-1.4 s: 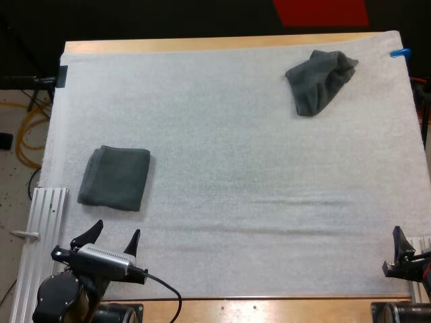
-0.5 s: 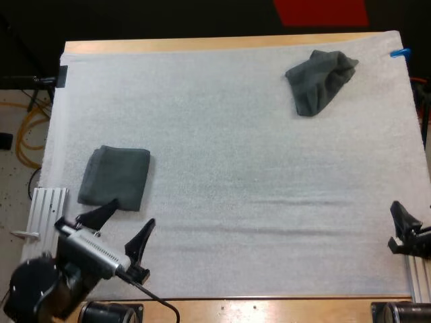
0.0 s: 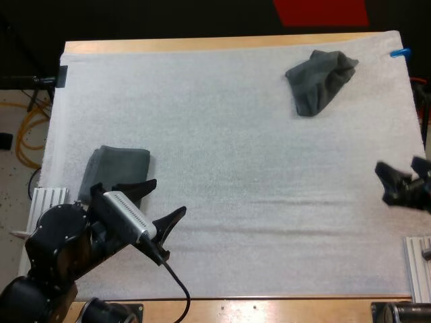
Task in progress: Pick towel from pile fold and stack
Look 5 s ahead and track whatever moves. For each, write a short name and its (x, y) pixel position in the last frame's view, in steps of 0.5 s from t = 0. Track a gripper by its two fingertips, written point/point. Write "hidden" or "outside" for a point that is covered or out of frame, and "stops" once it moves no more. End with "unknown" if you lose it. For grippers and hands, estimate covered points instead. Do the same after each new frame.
dark gray towel: (320, 80) (320, 80) (320, 80) (320, 80) (320, 78) (319, 82) (308, 118) (314, 149) (272, 179) (239, 203) (239, 203)
robot's left gripper: (157, 187)/(183, 209) (159, 178)/(185, 200) (159, 178)/(185, 199) (159, 179)/(185, 199) (159, 179)/(185, 199) (159, 179)/(185, 199) (159, 179)/(185, 199) (159, 179)/(185, 199) (159, 179)/(185, 199) (159, 179)/(185, 199) (159, 190)/(185, 208)
robot's right gripper: (378, 168)/(415, 154) (362, 98)/(392, 95) (322, 91)/(346, 95) (310, 97)/(327, 102) (319, 99)/(320, 99) (326, 57)/(327, 57) (321, 99)/(322, 99) (279, 148)/(280, 148) (216, 202)/(219, 199) (221, 195)/(248, 168) (287, 180)/(321, 165)

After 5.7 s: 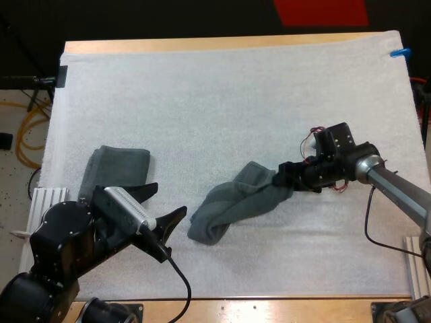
dark gray towel: (239, 203) (249, 194) (302, 150) (343, 122) (307, 146) (270, 169) (249, 183) stops
robot's left gripper: (159, 190)/(185, 208) (159, 190)/(185, 208) (159, 190)/(185, 208) (159, 190)/(185, 208) (159, 190)/(185, 208) (159, 190)/(185, 208) (163, 190)/(188, 213) (171, 174)/(199, 191) (112, 163)/(145, 166) (105, 168)/(137, 169) (112, 169)/(143, 170)
robot's right gripper: (277, 184)/(296, 182) (290, 173)/(290, 173) (349, 71)/(350, 71) (287, 108)/(287, 107) (209, 171)/(209, 171) (177, 169)/(196, 145) (255, 134)/(281, 119) (286, 155)/(309, 149) (263, 215)/(286, 207) (249, 220)/(273, 223) (247, 218)/(267, 227)

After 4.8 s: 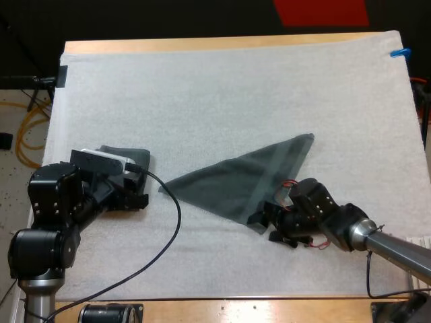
dark gray towel: (249, 183) (249, 183) (255, 192) (262, 198) (263, 199) (263, 199) (259, 189) (259, 189) (261, 210) (259, 219) (254, 199)
robot's left gripper: (111, 169)/(142, 170) (112, 169)/(143, 170) (126, 169)/(155, 173) (184, 190)/(209, 194) (189, 213)/(215, 217) (199, 225)/(211, 228) (211, 205)/(212, 205) (207, 177)/(207, 177) (214, 221)/(215, 221) (216, 185)/(216, 185) (209, 143)/(209, 144)
robot's right gripper: (251, 222)/(273, 229) (248, 218)/(260, 224) (276, 237)/(277, 237) (291, 243)/(292, 243) (292, 245)/(294, 244) (292, 245)/(294, 244) (291, 215)/(292, 214) (309, 167)/(310, 166) (324, 211)/(326, 210) (298, 190)/(299, 189) (298, 151)/(300, 151)

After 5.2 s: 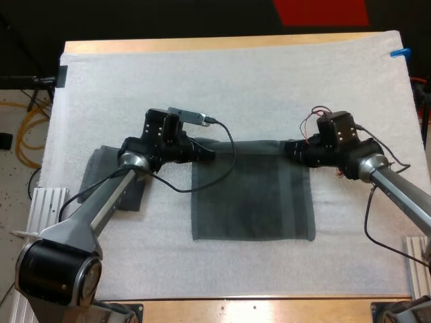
robot's left gripper: (204, 142)/(204, 142) (200, 125)/(215, 126) (180, 109)/(203, 117) (148, 174)/(181, 185) (148, 216)/(178, 225) (152, 229)/(182, 237) (154, 228)/(183, 236) (156, 219)/(185, 228) (178, 227)/(202, 225) (195, 232)/(216, 225) (208, 236)/(226, 227)
robot's right gripper: (297, 149)/(298, 149) (278, 122)/(304, 116) (297, 121)/(326, 109) (343, 170)/(380, 157) (346, 228)/(380, 222) (315, 225)/(342, 228) (293, 222)/(314, 227) (304, 230)/(306, 231) stops

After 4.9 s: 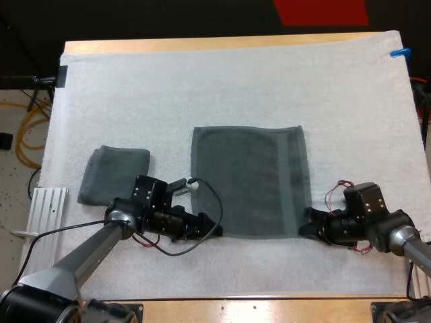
dark gray towel: (251, 182) (251, 182) (251, 186) (248, 195) (248, 181) (248, 172) stops
robot's left gripper: (207, 234)/(225, 226) (214, 234)/(216, 233) (211, 237)/(211, 237) (205, 238)/(205, 238) (211, 184)/(211, 184) (210, 154)/(210, 154) (206, 153)/(208, 153) (206, 143)/(214, 141) (188, 134)/(209, 137) (173, 161)/(197, 167) (171, 163)/(195, 168)
robot's right gripper: (305, 231)/(306, 231) (305, 231)/(306, 231) (299, 237)/(300, 237) (295, 233)/(295, 233) (294, 198)/(295, 198) (295, 173)/(296, 174) (296, 163)/(296, 163) (283, 145)/(304, 149) (292, 139)/(320, 132) (320, 159)/(354, 151) (321, 157)/(348, 158)

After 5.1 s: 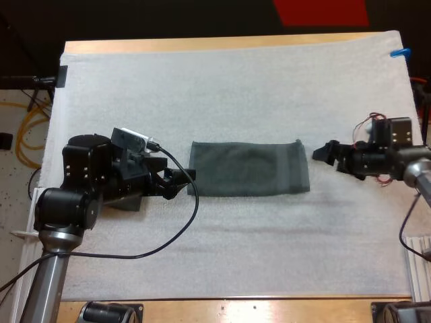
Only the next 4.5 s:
dark gray towel: (249, 169) (249, 169) (249, 169) (262, 169) (300, 165) (282, 168) (279, 169) stops
robot's left gripper: (171, 163)/(195, 168) (171, 163)/(195, 168) (171, 163)/(196, 168) (171, 163)/(196, 168) (171, 163)/(196, 168) (171, 163)/(196, 168) (171, 163)/(196, 168) (172, 168)/(196, 173) (218, 158)/(244, 157) (236, 170)/(260, 160)
robot's right gripper: (317, 158)/(342, 160) (300, 162)/(319, 167) (292, 167)/(304, 171) (310, 172)/(311, 172) (351, 150)/(352, 150) (283, 160)/(284, 159) (266, 161)/(278, 160) (252, 150)/(278, 138) (291, 163)/(323, 136) (324, 188)/(362, 158)

